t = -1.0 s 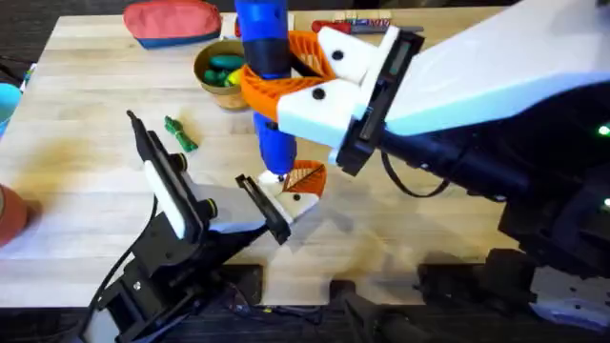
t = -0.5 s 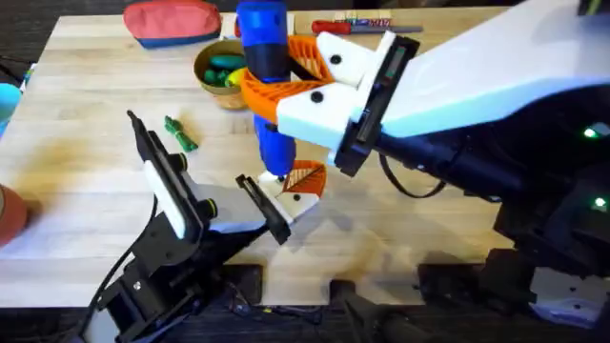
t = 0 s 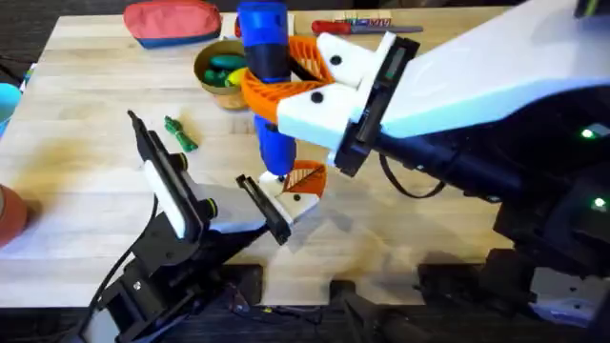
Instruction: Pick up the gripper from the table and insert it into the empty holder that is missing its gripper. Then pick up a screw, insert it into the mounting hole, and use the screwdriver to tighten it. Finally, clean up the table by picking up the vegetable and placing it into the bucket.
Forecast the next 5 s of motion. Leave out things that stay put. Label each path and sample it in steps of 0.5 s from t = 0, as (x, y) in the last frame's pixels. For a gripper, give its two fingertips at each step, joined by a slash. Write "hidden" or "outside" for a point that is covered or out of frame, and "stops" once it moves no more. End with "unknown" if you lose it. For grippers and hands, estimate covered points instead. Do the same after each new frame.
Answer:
blue electric screwdriver: (270, 89) (270, 89) (270, 85) (270, 88) (286, 65) (385, 77) (405, 83) stops
robot's left gripper: (327, 167)/(327, 167) (327, 167)/(327, 167) (327, 167)/(327, 167) (327, 167)/(327, 167) (327, 167)/(327, 167) (327, 167)/(327, 167) (327, 167)/(327, 167) (327, 167)/(327, 167) (327, 167)/(327, 167) (309, 148)/(346, 188) (293, 137)/(336, 172)
robot's right gripper: (259, 62)/(259, 62) (260, 62)/(260, 62) (258, 54)/(258, 54) (260, 61)/(260, 61) (278, 32)/(278, 32) (377, 21)/(377, 21) (393, 68)/(393, 68) (384, 96)/(387, 71) (380, 91)/(399, 48) (400, 78)/(449, 48) (386, 90)/(438, 58)

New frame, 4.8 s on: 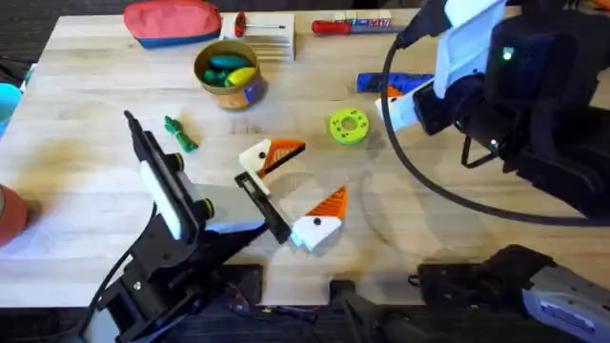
green toy asparagus bunch: (181, 134) (181, 134) hidden hidden hidden (181, 134) (181, 134) (181, 136) (183, 97) (186, 57) (217, 63)
robot's left gripper: (308, 146)/(346, 186) (214, 101)/(278, 119) (193, 58)/(271, 74) (166, 77)/(236, 70) (108, 128)/(165, 99) (127, 135)/(169, 107) (167, 142)/(199, 118) (183, 131)/(183, 131) (176, 123)/(176, 123) (191, 41)/(191, 41) (212, 41)/(219, 38)

